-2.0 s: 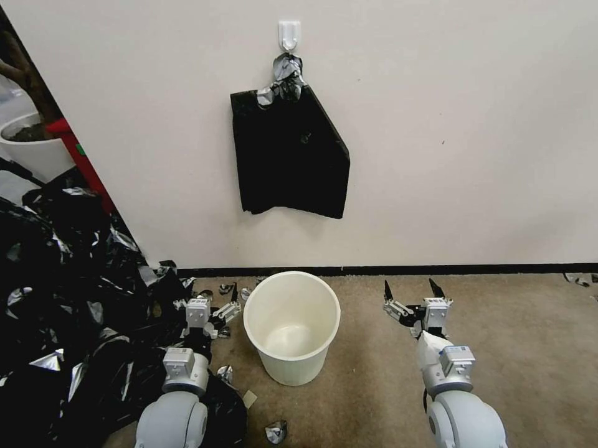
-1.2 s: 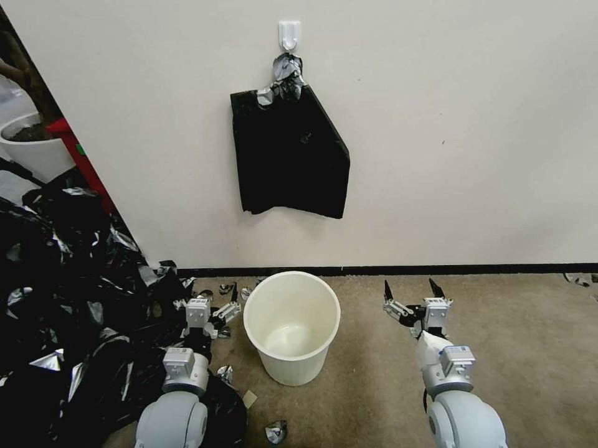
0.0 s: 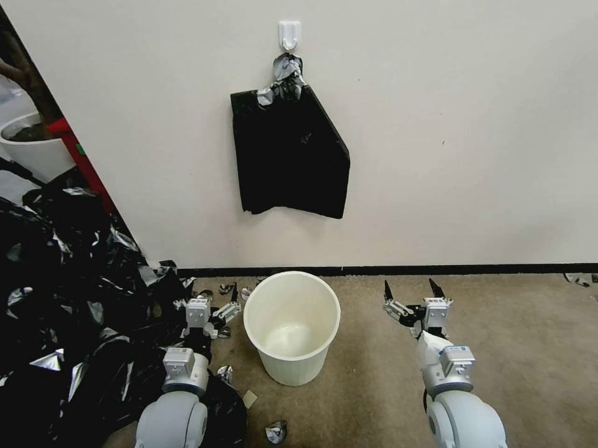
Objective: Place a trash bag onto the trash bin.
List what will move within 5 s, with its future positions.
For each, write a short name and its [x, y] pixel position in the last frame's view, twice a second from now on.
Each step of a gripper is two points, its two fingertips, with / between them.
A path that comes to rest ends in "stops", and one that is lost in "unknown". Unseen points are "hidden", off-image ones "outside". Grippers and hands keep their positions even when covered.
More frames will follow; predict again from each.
robot's left gripper: [194, 284]/[236, 285] [194, 284]/[236, 285] [181, 281]/[225, 277] [157, 262]/[206, 261] [158, 261]/[207, 256] [135, 268]/[188, 261] [130, 269]/[184, 261] [131, 273]/[186, 265] [136, 276]/[189, 269] stops
robot's right gripper: [429, 281]/[386, 282] [429, 281]/[386, 282] [439, 273]/[394, 272] [450, 241]/[401, 240] [360, 198]/[331, 195] [308, 108]/[284, 93] [296, 95]/[268, 81] [288, 82]/[269, 71] [284, 74]/[280, 72] [281, 69]/[281, 69] [268, 153]/[268, 153]

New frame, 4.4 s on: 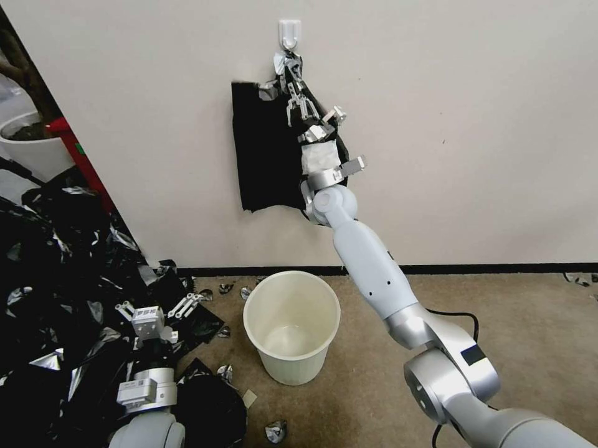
robot's left gripper: [137, 277]/[190, 271] [137, 277]/[189, 271] [137, 271]/[188, 265] [173, 196]/[219, 197] [217, 141]/[262, 164] [245, 162]/[272, 180] [254, 166]/[260, 169] [261, 161]/[261, 161] [269, 167]/[269, 167] stops
robot's right gripper: [286, 66]/[286, 66] [271, 130]/[270, 130] [251, 236]/[251, 236] [256, 224]/[256, 224] [261, 209]/[261, 209] [259, 205]/[259, 205] [270, 197]/[270, 197] [328, 191]/[311, 200] [335, 141]/[295, 173] [336, 144]/[304, 178] [315, 138]/[302, 153]

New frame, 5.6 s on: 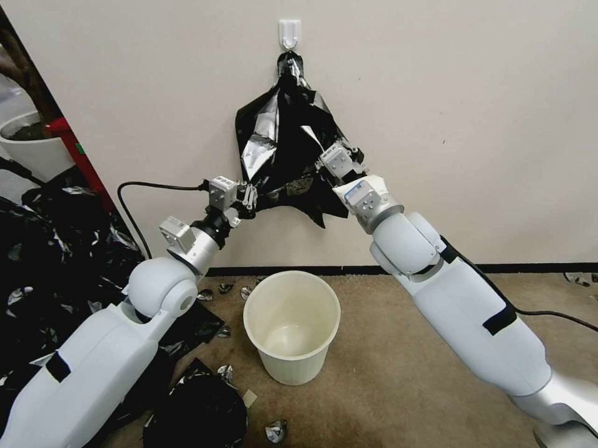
black trash bag: [288, 154] [288, 156] [287, 163] [281, 187] [287, 241] [291, 273] [293, 299] [292, 320] [290, 330] [290, 335] [292, 340]
robot's left gripper: [266, 169]/[266, 169] [267, 166]/[267, 166] [257, 169]/[258, 169] [248, 194]/[248, 194] [259, 202]/[259, 202] [270, 249]/[270, 249] [269, 289]/[269, 289] [252, 324]/[252, 324] [241, 344]/[241, 344] [243, 336]/[243, 336] [247, 342]/[247, 343]
robot's right gripper: [323, 131]/[312, 141] [313, 138]/[303, 148] [311, 166]/[310, 166] [306, 205]/[306, 205] [322, 218]/[322, 218] [324, 247]/[324, 247] [340, 302]/[339, 302] [342, 343]/[341, 343] [342, 348]/[342, 348] stops

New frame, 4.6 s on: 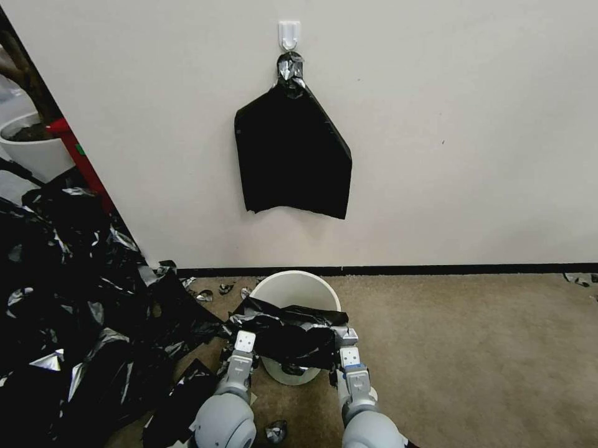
black trash bag: [291, 336] [292, 341] [293, 343] [292, 342] [292, 342] [292, 342] [285, 331] [283, 314] [292, 311] stops
white trash bin: [292, 327] [292, 327] [292, 327] [292, 327] [292, 327] [292, 327] [294, 318] [302, 311] [310, 310] stops
robot's left gripper: [244, 336]/[244, 336] [246, 345]/[248, 346] [230, 360]/[254, 366] [203, 308]/[249, 312] [172, 282]/[222, 281] [179, 285]/[228, 282] [175, 288]/[224, 285] [182, 290]/[229, 286] [181, 293]/[227, 289] [180, 293]/[225, 288] [174, 280]/[215, 274]
robot's right gripper: [341, 354]/[341, 354] [344, 352]/[338, 353] [358, 364]/[327, 367] [348, 283]/[308, 287] [334, 269]/[305, 279] [326, 279]/[310, 286] [333, 289]/[330, 289] [345, 304]/[343, 302] [350, 302]/[338, 295] [322, 289]/[287, 288] [317, 288]/[296, 289]

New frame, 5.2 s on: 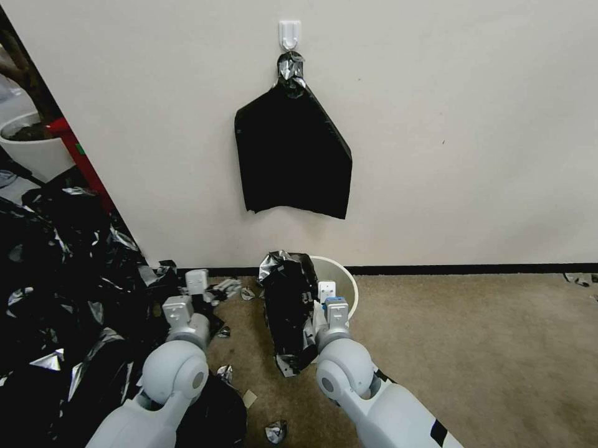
black trash bag: [290, 311] [293, 309] [293, 309] [294, 302] [295, 283] [288, 270] [273, 268] stops
white trash bin: [310, 310] [310, 309] [311, 309] [309, 306] [300, 295] [287, 282] [274, 274] [274, 269] stops
robot's left gripper: [197, 275]/[235, 270] [245, 291]/[279, 287] [265, 304]/[290, 299] [273, 307]/[281, 306] [258, 286]/[259, 286] [246, 252]/[247, 252] [239, 247]/[240, 247] [236, 248]/[237, 247] [238, 251]/[239, 251] stops
robot's right gripper: [319, 285]/[306, 285] [318, 278]/[318, 278] [315, 280]/[314, 280] [318, 274]/[317, 274] [338, 255]/[338, 255] [334, 290]/[334, 290] [307, 285]/[307, 285] [322, 285]/[303, 288] [354, 288]/[318, 286] [341, 283]/[302, 295] [308, 294]/[283, 328]

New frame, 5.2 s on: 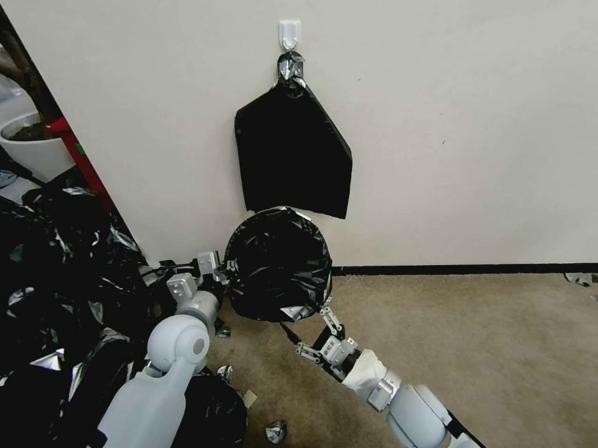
black trash bag: [278, 266] [281, 263] [293, 268] [298, 273] [298, 277] [299, 281] [300, 281] [306, 287] [313, 293] [320, 297] [326, 301]
white trash bin: [278, 268] [281, 266] [292, 271] [297, 275] [297, 278] [298, 281] [300, 283] [306, 289] [313, 296] [320, 300] [325, 303]
robot's left gripper: [237, 253]/[238, 253] [240, 250]/[241, 249] [251, 252]/[252, 252] [254, 255]/[255, 255] [247, 255]/[248, 254] [257, 264]/[258, 264] [256, 263]/[257, 263] [265, 266]/[266, 266] [270, 269]/[271, 269] [275, 272]/[276, 272] [282, 276]/[283, 276]
robot's right gripper: [302, 299]/[282, 326] [289, 316]/[285, 321] [294, 318]/[294, 319] [311, 314]/[308, 320] [318, 340]/[314, 377] [290, 252]/[277, 258] [297, 257]/[297, 257] [308, 270]/[307, 270] [319, 280]/[318, 280] [329, 273]/[329, 273] [313, 288]/[313, 288]

